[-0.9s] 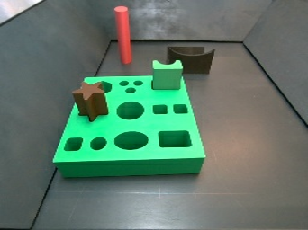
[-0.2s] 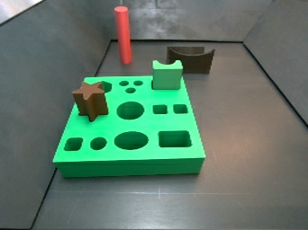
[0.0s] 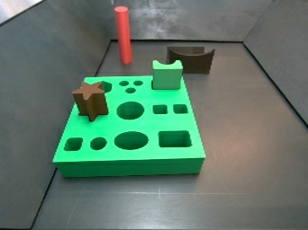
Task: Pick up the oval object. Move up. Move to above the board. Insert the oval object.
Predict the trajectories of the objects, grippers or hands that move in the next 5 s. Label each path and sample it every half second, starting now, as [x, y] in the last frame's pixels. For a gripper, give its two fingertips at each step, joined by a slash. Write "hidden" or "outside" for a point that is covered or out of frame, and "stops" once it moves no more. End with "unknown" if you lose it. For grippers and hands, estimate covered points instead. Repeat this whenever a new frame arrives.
red oval peg: [124, 35] [124, 35] [120, 35] [122, 33] [125, 32] [124, 21] [121, 10] hidden hidden hidden [128, 4]
gripper: [148, 6]/[117, 5] [136, 19]/[107, 18] [126, 25]/[113, 25] [130, 22]/[117, 23] [132, 22]/[119, 22] [131, 6]/[117, 7] outside outside outside outside outside

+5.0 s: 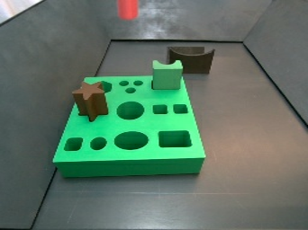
red oval peg: [128, 4] [135, 7] [143, 10] [148, 14] [149, 21] [150, 28] [146, 38] [140, 52] [133, 67] [127, 83] [123, 92]
gripper: outside outside outside outside outside outside [151, 8]/[143, 1] [142, 40]/[143, 28] [119, 60]/[126, 46] [120, 78]/[126, 63] [120, 94]/[126, 78]

